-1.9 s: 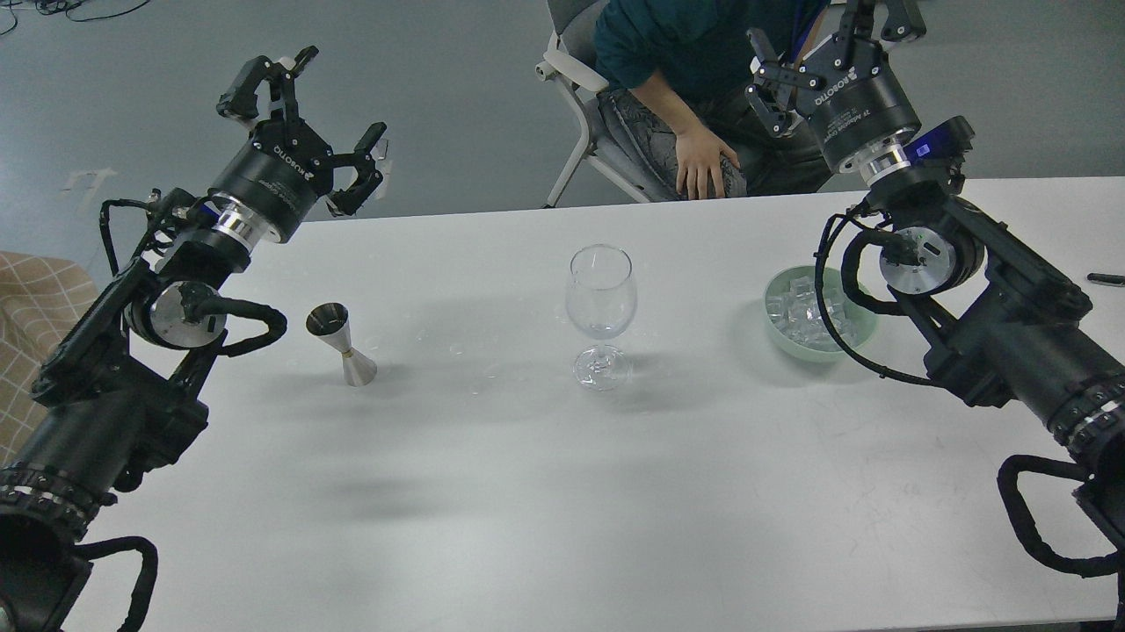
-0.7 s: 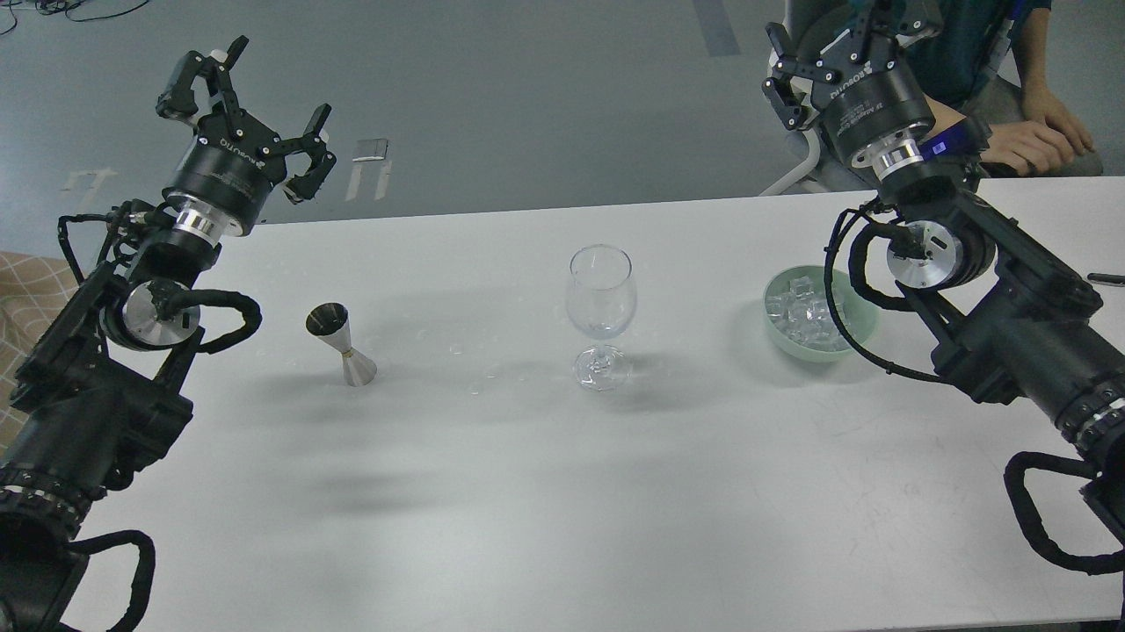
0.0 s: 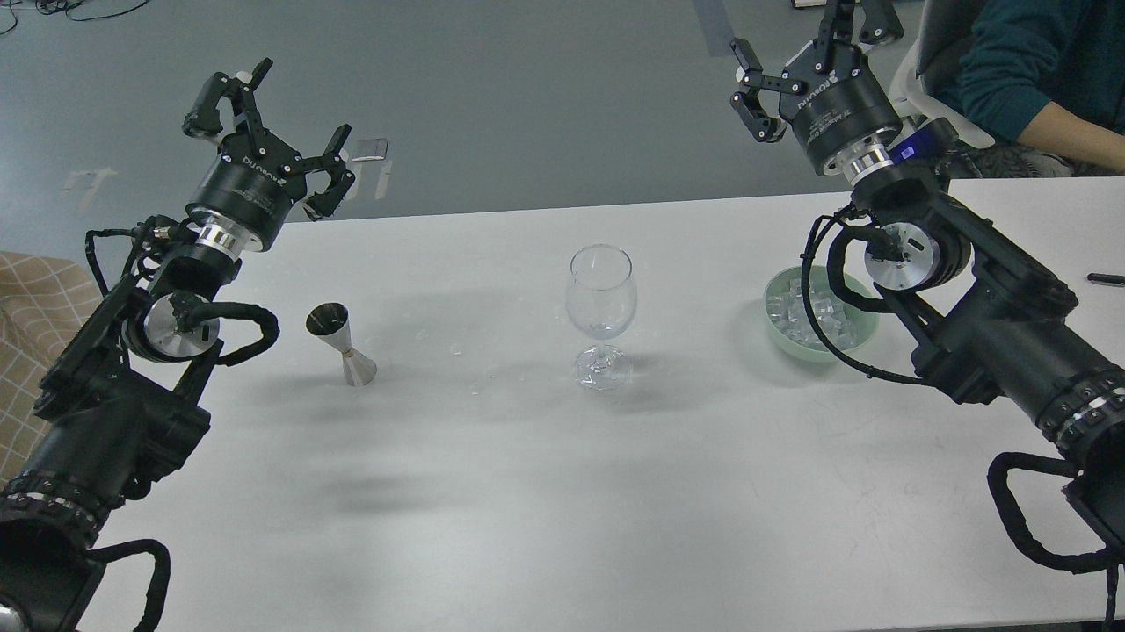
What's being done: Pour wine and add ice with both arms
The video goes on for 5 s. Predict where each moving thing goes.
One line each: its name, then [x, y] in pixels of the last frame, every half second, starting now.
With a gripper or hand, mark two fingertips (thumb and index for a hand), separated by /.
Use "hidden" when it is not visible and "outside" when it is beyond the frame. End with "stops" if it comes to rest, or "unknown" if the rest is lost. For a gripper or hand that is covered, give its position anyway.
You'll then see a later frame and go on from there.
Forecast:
robot's left gripper: [268, 65]/[341, 124] [273, 63]/[346, 123] [265, 56]/[341, 116] [268, 55]/[343, 115] [267, 50]/[342, 111] [269, 44]/[344, 107] [264, 45]/[338, 109] [265, 38]/[341, 103] [262, 40]/[338, 104] [263, 43]/[339, 107] [247, 47]/[323, 111]

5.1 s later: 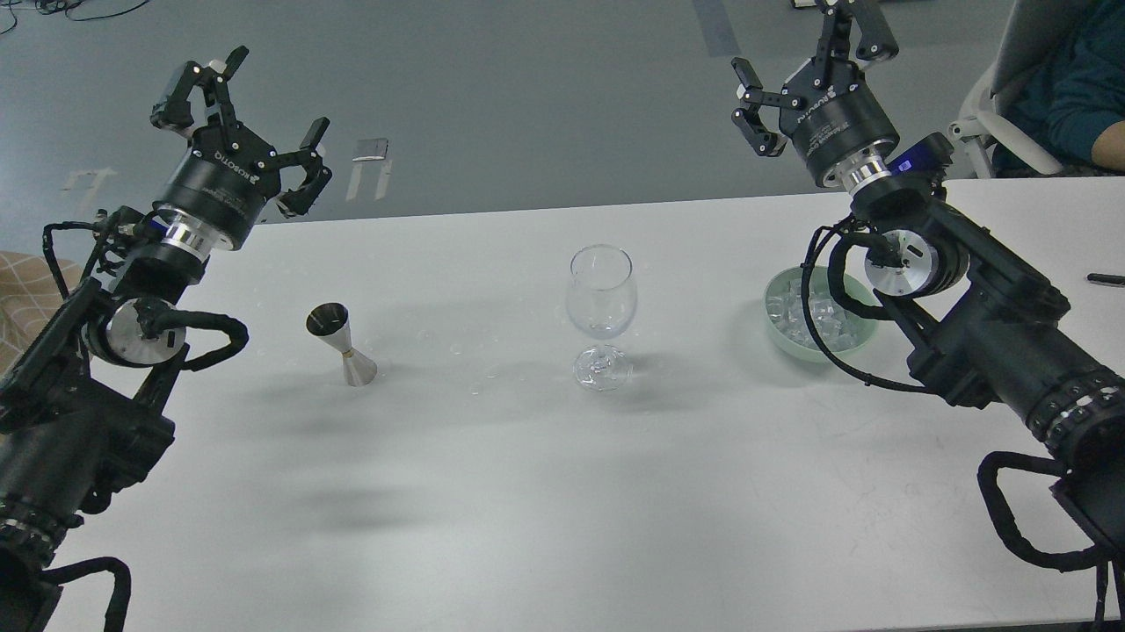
steel jigger: [341, 344] [341, 344] [341, 344] [341, 344] [341, 344] [341, 344] [341, 344] [341, 344] [342, 343] [354, 335] [357, 324]
robot's left gripper: [244, 50]/[321, 114] [203, 44]/[284, 110] [94, 126]/[190, 185] [26, 277]/[126, 307] [133, 378]/[219, 396] [257, 366]/[329, 382] [287, 353]/[355, 365] [306, 336]/[372, 348] [325, 326]/[369, 335] [355, 325]/[362, 326] [365, 316]/[365, 316]
robot's right gripper: outside/[739, 61] outside/[747, 39] outside/[748, 53] outside/[753, 59] outside/[750, 66] [818, 3]/[754, 73] [826, 6]/[762, 76] [827, 9]/[763, 79] [829, 14]/[766, 84] [827, 21]/[765, 90] [823, 25]/[761, 93]

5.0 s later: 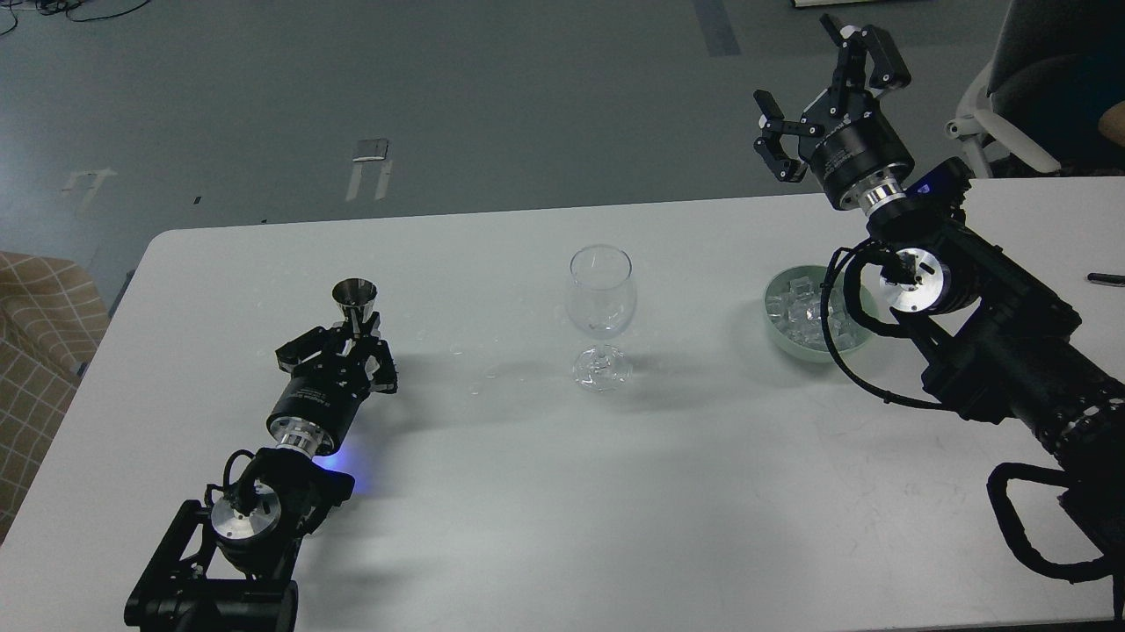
steel jigger: [357, 323] [357, 294] [357, 267] [360, 242] [366, 235] [366, 232] [366, 230] [366, 229] [368, 224] [369, 217] [370, 201]
robot's left gripper: [365, 314]/[365, 314] [366, 287]/[366, 287] [367, 261]/[367, 261] [371, 236]/[371, 236] [377, 228]/[377, 228] [379, 223]/[379, 223] [379, 222]/[379, 222] [380, 222]/[380, 222] [382, 217]/[382, 217] [383, 213]/[383, 213] [380, 196]/[380, 196]

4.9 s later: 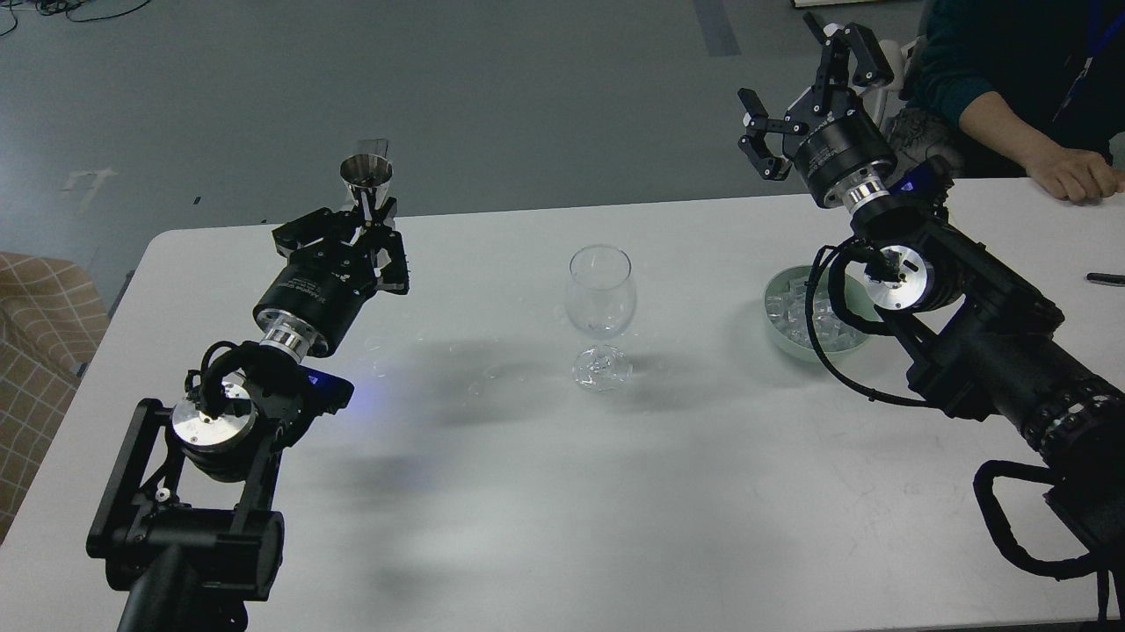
steel jigger: [367, 205] [385, 177] [485, 178] [508, 185] [524, 205] [539, 219] [547, 227] [546, 229] [545, 231] [536, 223] [548, 226]
robot's left gripper: [380, 201]/[380, 201] [399, 173]/[399, 173] [493, 175]/[493, 175] [513, 176]/[513, 176] [531, 199]/[531, 199] [550, 216]/[550, 216] [550, 216]/[550, 216] [542, 214]/[542, 214] [548, 218]/[548, 218] [533, 207]/[533, 207] [541, 205]/[541, 205]
robot's right gripper: [806, 24]/[746, 92] [804, 24]/[744, 93] [797, 32]/[739, 100] [796, 34]/[737, 102] [795, 36]/[737, 104] stops

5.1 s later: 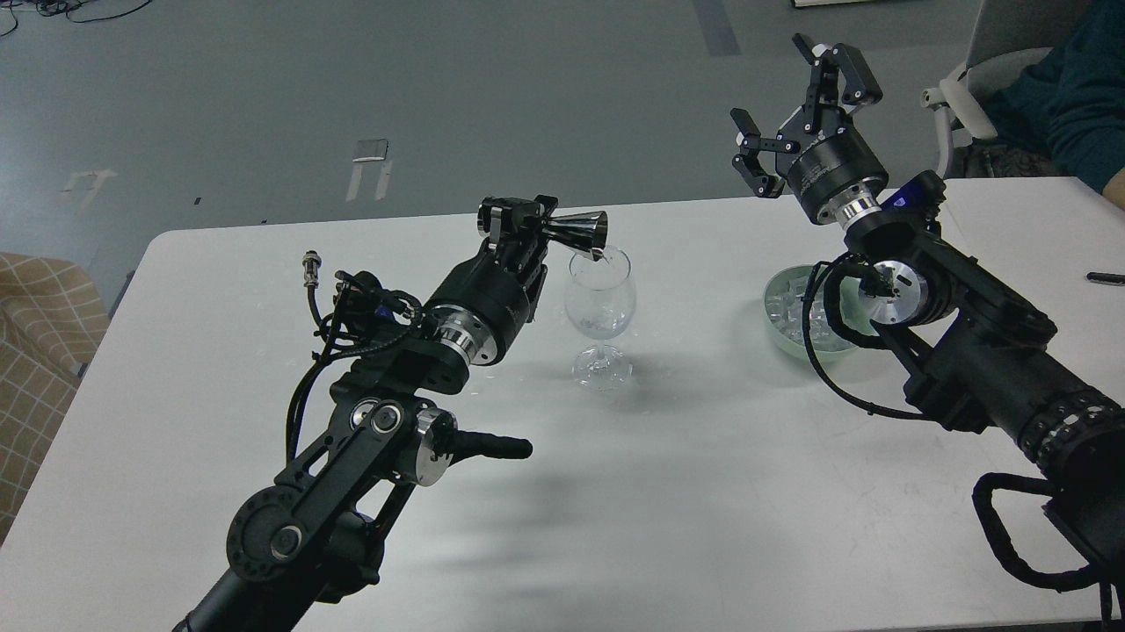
steel jigger: [550, 226] [527, 223] [475, 177] [407, 175] [344, 255] [321, 296] [324, 310] [327, 321] [332, 328] [331, 334] [331, 339]
robot's left gripper: [547, 206]/[547, 206] [535, 202]/[535, 202] [523, 171]/[523, 171] [398, 141]/[398, 141] [320, 245]/[320, 245] [321, 291]/[329, 293] [318, 300]/[336, 304] [316, 309]/[342, 314] [320, 309]/[348, 315] [308, 310]/[359, 322] [300, 315]/[369, 332]
robot's right gripper: [795, 44]/[738, 111] [793, 52]/[736, 118] [794, 54]/[737, 120] [794, 55]/[738, 121] [793, 56]/[736, 122] [787, 67]/[732, 132] stops

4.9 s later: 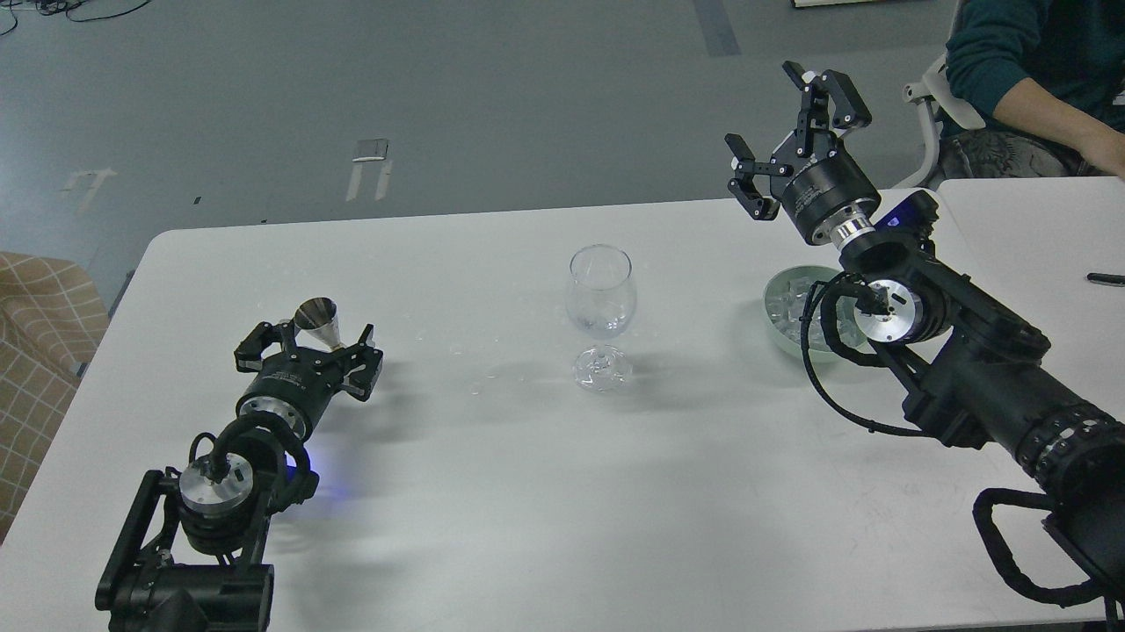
clear ice cube: [800, 312] [800, 312] [800, 312] [800, 312] [800, 312] [800, 312] [800, 312] [800, 312] [806, 302] [837, 259] [868, 215]
human hand on the left: outside outside [935, 130]/[921, 139] [951, 127]/[935, 139] [958, 128]/[941, 140] [961, 130]/[942, 142] [922, 130]/[906, 137] [889, 127]/[876, 135] [870, 128]/[858, 139] outside outside
robot's left gripper: [299, 313]/[368, 329] [305, 332]/[374, 352] [201, 364]/[277, 385] [37, 174]/[136, 226] [143, 69]/[218, 140] [182, 75]/[255, 144] [187, 80]/[259, 149] [197, 84]/[269, 151] stops
robot's right gripper: [786, 71]/[732, 137] [786, 72]/[733, 138] [790, 69]/[737, 135] [821, 47]/[767, 117] [861, 65]/[854, 130] [868, 261]/[923, 250] [823, 293]/[859, 283] [793, 303]/[828, 293] [791, 317]/[823, 307] [803, 313]/[818, 309] [841, 270]/[841, 270]

